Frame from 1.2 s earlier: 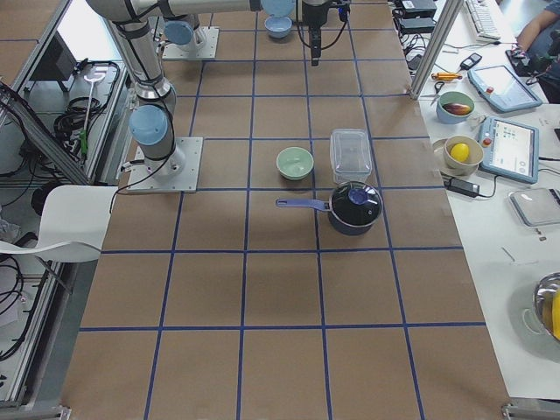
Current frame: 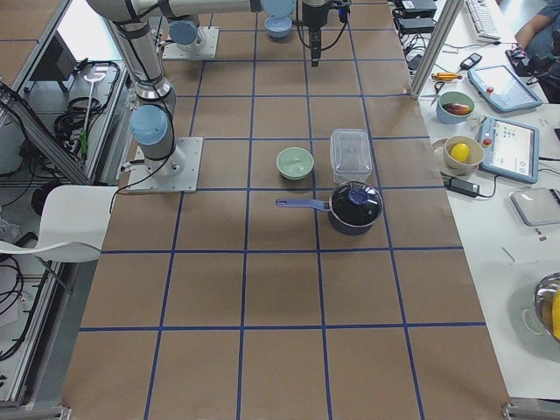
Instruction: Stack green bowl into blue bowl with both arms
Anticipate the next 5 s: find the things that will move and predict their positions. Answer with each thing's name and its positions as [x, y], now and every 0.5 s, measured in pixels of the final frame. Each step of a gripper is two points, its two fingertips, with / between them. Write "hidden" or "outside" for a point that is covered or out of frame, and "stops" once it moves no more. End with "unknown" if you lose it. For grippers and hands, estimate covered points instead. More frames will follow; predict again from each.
green bowl: [295, 163] [295, 163] [295, 163] [295, 163] [295, 163] [293, 163] [291, 163] [290, 163] [299, 140] [307, 116] [311, 97]
blue bowl: [278, 27] hidden hidden hidden [292, 29] [297, 41] [305, 60] [310, 74] hidden hidden hidden
left gripper: [315, 66]/[315, 64] [315, 80]/[316, 77] [316, 94]/[317, 90] [310, 122]/[311, 119] [303, 155]/[304, 150] [299, 170]/[300, 165] [296, 175]/[297, 171] [295, 178]/[295, 175] [301, 155]/[301, 152] [306, 130]/[307, 128] [308, 107]/[309, 105]
right gripper: outside outside outside outside [293, 36]/[293, 33] [299, 48]/[299, 45] [309, 66]/[309, 63] [314, 81]/[314, 78] [315, 78]/[315, 75] [315, 76]/[315, 73] outside

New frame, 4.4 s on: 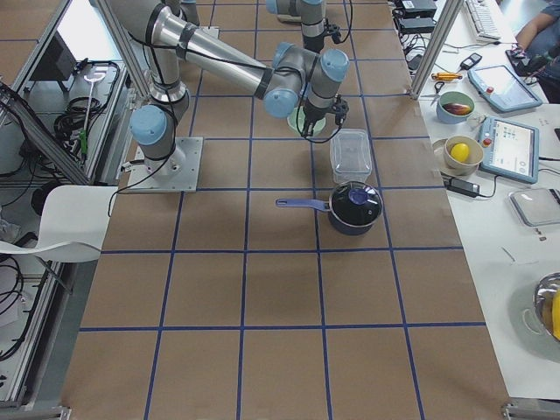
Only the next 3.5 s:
green bowl: [306, 122] [310, 102] [313, 83] stops
left gripper: [305, 136]/[306, 134] [307, 114]/[308, 111] [309, 91]/[310, 88] [312, 82]/[313, 80] [314, 77]/[315, 74] [315, 73]/[317, 69] [305, 75]/[306, 72] [297, 77]/[297, 73]

